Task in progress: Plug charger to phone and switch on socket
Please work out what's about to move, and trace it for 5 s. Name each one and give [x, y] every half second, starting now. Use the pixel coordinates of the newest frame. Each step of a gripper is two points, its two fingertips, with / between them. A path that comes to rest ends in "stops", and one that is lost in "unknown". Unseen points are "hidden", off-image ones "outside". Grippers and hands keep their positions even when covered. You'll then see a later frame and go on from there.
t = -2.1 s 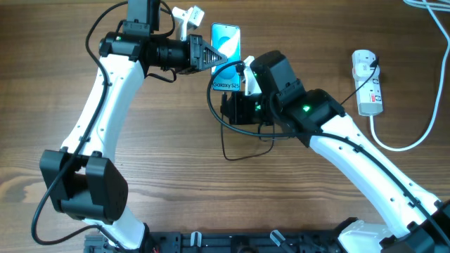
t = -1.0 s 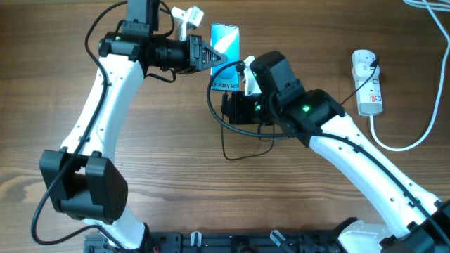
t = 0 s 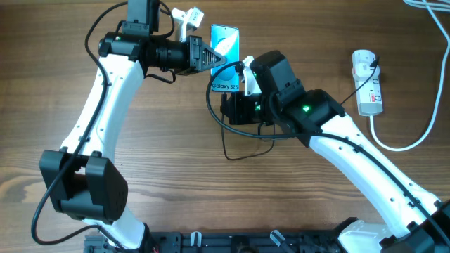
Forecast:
blue-screen smartphone: [225, 58] [225, 58] [224, 58] [223, 57] [221, 58] [222, 67] [228, 89] [232, 103] [234, 106] [236, 108] [238, 110]
black charger cable: [274, 129] [275, 129] [275, 129] [277, 129] [276, 129] [275, 131] [280, 133] [283, 135] stops
robot's left gripper: [224, 61]/[225, 61] [224, 61]/[224, 61] [224, 61]/[224, 61] [223, 61]/[223, 60] [221, 61]/[222, 61] [215, 67]/[216, 67] [230, 99]/[230, 99] [235, 103]/[237, 102] [235, 110]/[242, 108] [220, 112]/[239, 108] [167, 74]/[202, 69]
robot's right gripper: [223, 108]/[224, 108] [224, 108]/[224, 108] [224, 107]/[224, 107] [224, 105]/[224, 105] [222, 103]/[225, 103] [219, 98]/[239, 97] [243, 108]/[277, 117] [243, 107]/[277, 116] [250, 112]/[285, 120] [268, 113]/[304, 124] [377, 73]/[405, 99]

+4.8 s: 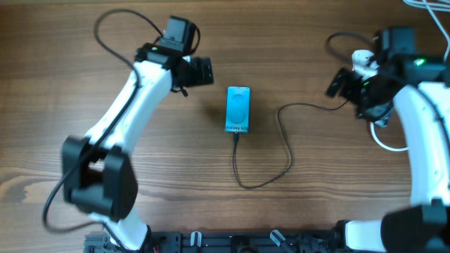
robot's left gripper: [175, 82]/[208, 77] [166, 74]/[201, 69] stops
robot's right gripper: [329, 95]/[362, 115] [403, 69]/[426, 97] [383, 76]/[408, 98] [379, 82]/[402, 105] [378, 80]/[400, 103] [376, 81]/[399, 103] [382, 82]/[405, 107] [367, 114]/[399, 139] [366, 130]/[396, 157] [346, 154]/[391, 157] [318, 138]/[361, 126]

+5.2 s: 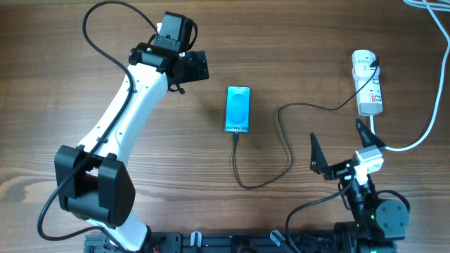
robot's left gripper: [166, 74]/[200, 69] [166, 74]/[200, 69] [166, 74]/[200, 69] [166, 74]/[200, 69] [163, 76]/[198, 71] [155, 113]/[190, 109] [139, 142]/[175, 141] [142, 139]/[178, 149] [130, 130]/[166, 134] [119, 134]/[157, 134] [118, 134]/[156, 134]

